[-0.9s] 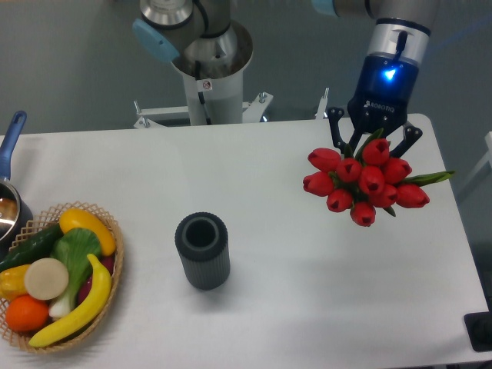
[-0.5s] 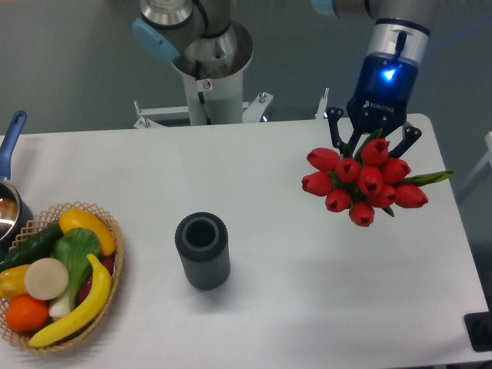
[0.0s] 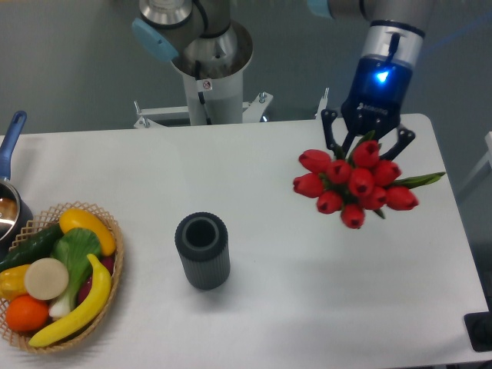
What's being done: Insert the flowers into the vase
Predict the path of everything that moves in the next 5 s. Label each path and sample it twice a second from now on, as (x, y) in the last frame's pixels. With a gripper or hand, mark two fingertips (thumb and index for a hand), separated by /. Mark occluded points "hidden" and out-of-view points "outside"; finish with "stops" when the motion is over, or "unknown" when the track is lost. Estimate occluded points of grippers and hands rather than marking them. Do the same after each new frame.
red tulip bouquet: (357, 183) (287, 182) (241, 152) (209, 147) (188, 151) (187, 166) (193, 185) (200, 202) (205, 215) (208, 219) (207, 221)
human hand: outside outside outside outside outside outside outside outside (214, 323)/(230, 292) (207, 307)/(240, 271) (199, 296)/(240, 263)
gripper: (364, 186)/(341, 180) (304, 198)/(283, 188) (257, 186)/(238, 173) (217, 182)/(201, 167) (194, 187)/(179, 170) (191, 198)/(177, 181) (192, 216)/(178, 199) (203, 225)/(189, 207) (207, 236)/(194, 218) (213, 242)/(197, 221) (234, 245)/(201, 207)

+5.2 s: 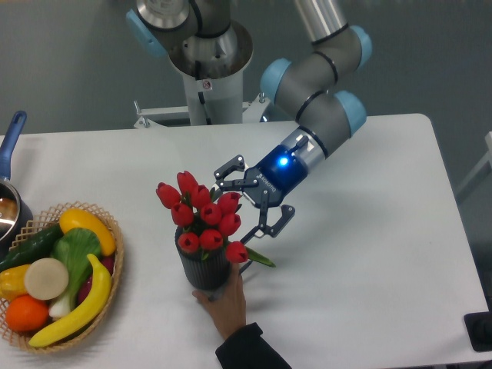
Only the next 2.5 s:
red tulip bouquet: (204, 222) (191, 228) (211, 237) (214, 240) stops
dark gray ribbed vase: (203, 252) (191, 258) (205, 264) stops
human hand: (194, 293)/(236, 264) (187, 292)/(224, 267) (200, 300)/(238, 277) outside outside outside
gripper: (242, 241)/(208, 206) (313, 206)/(271, 182) (434, 134)/(378, 128) outside/(437, 78) (481, 39)/(426, 49) (441, 47)/(396, 37)

